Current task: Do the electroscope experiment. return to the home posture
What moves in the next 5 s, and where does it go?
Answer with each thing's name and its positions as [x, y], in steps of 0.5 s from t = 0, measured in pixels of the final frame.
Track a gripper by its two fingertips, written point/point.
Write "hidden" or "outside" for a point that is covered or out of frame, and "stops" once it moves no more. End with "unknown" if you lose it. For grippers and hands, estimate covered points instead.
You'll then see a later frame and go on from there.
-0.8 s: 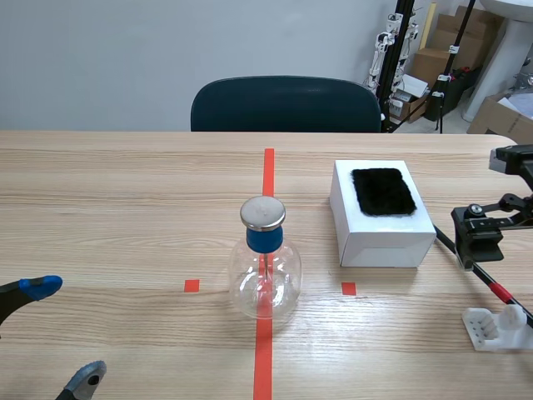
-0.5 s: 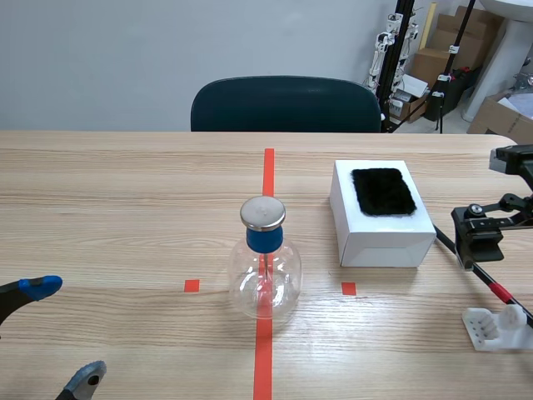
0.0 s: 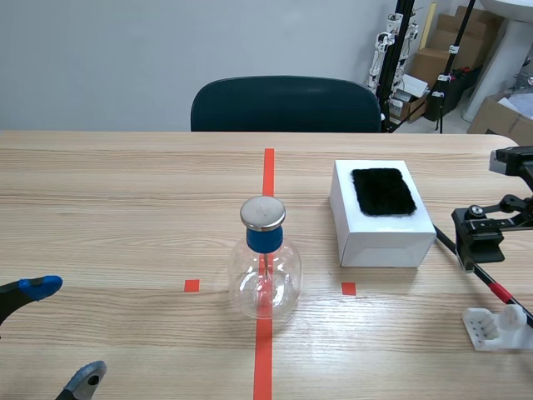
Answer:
left gripper: [60, 282]/[102, 364] [47, 288]/[88, 380] [27, 270]/[67, 377] [16, 228]/[68, 351] [33, 215]/[111, 326] [38, 210]/[136, 300] [36, 208]/[137, 292] [36, 208]/[137, 292] [39, 212]/[138, 297] [42, 217]/[139, 302] [43, 219]/[139, 304]
right gripper: outside outside outside outside [492, 242]/[418, 324] [500, 247]/[419, 344] [502, 252]/[421, 357] [502, 253]/[421, 357] [500, 248]/[419, 350] [498, 242]/[417, 343] [497, 240]/[416, 339]

